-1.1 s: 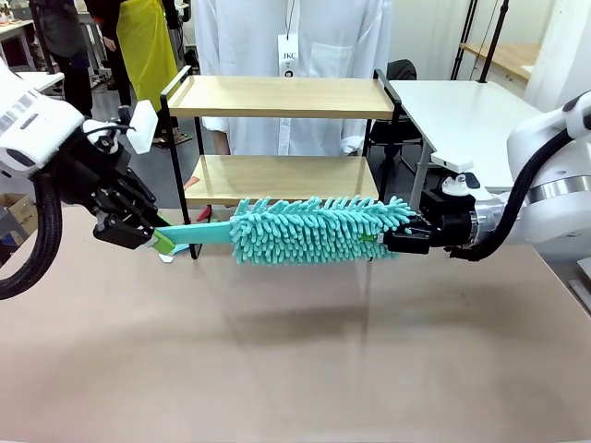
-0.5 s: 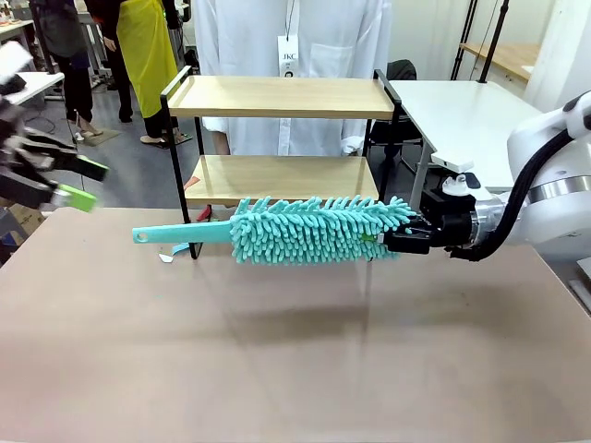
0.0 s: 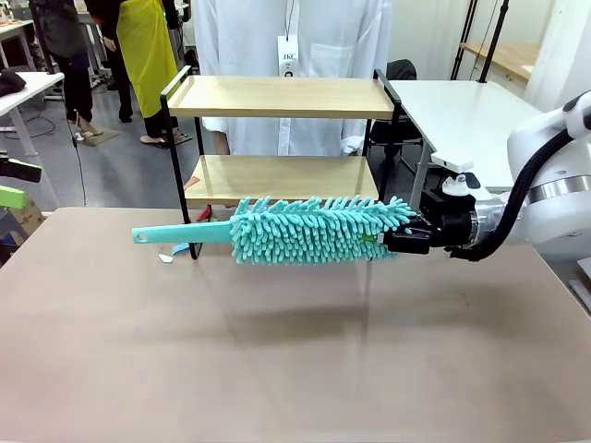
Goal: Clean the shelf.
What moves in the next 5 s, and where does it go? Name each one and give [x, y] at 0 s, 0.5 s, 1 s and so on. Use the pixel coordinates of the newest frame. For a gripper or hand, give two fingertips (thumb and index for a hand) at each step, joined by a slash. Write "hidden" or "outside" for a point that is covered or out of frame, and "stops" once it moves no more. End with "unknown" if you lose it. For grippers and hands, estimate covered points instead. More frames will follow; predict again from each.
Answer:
teal microfiber duster: [288, 232] [349, 150] [410, 68] [485, 22] [539, 39] [531, 109] [525, 152] [523, 154] [525, 153] [528, 148] [529, 148]
human hand on the right: [334, 192]/[333, 208] [334, 192]/[333, 208] [334, 192]/[333, 208] [334, 192]/[333, 208] [334, 192]/[333, 208] [334, 192]/[333, 208] [334, 192]/[333, 208] [336, 192]/[337, 208] [374, 170]/[374, 188] [466, 114]/[457, 138] [484, 104]/[472, 127]
robot's right gripper: [352, 231]/[355, 235] [370, 168]/[373, 172] [431, 41]/[433, 43] [557, 20]/[554, 20] outside [566, 135]/[559, 134] [549, 166]/[543, 165] [550, 167]/[544, 166] [550, 167]/[544, 166] [552, 164]/[546, 164] [557, 165]/[543, 164]

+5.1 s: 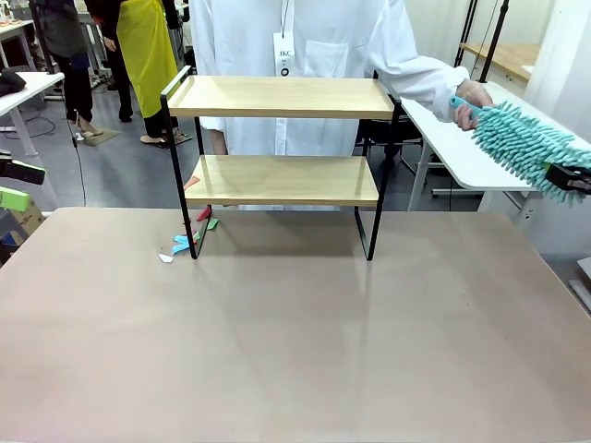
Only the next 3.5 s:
teal microfiber duster: [529, 149] [525, 148] [525, 146] [525, 144] [526, 143] [532, 145] [440, 173] hidden
human hand on the right: [484, 104]/[471, 126] [480, 103]/[468, 126] [480, 103]/[468, 125] [480, 102]/[468, 124] [481, 102]/[468, 124] [487, 104]/[474, 128] [405, 145]/[399, 158] outside
robot's right gripper: [564, 166]/[539, 164] [571, 168]/[538, 165] outside/[589, 100] outside outside stops

